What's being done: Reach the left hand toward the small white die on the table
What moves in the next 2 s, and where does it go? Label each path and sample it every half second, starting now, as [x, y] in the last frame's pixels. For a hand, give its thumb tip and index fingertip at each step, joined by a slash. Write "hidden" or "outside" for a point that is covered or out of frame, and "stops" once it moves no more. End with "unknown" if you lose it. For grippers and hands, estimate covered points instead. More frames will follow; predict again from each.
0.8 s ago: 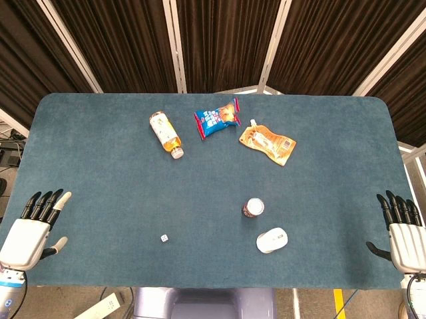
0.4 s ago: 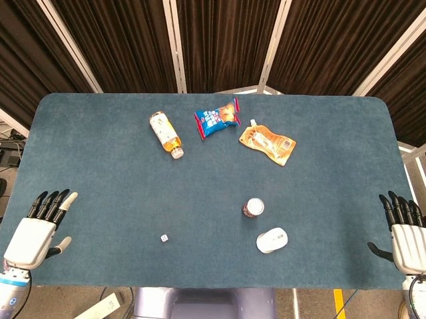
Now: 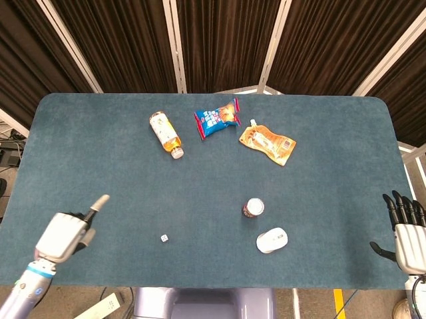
small white die: [164, 238] [164, 238] [164, 238] [162, 238] [153, 239]
left robot hand: [93, 231]/[108, 196] [130, 248]/[152, 225] [146, 253]/[168, 234] [144, 256]/[167, 237] [133, 260]/[155, 240]

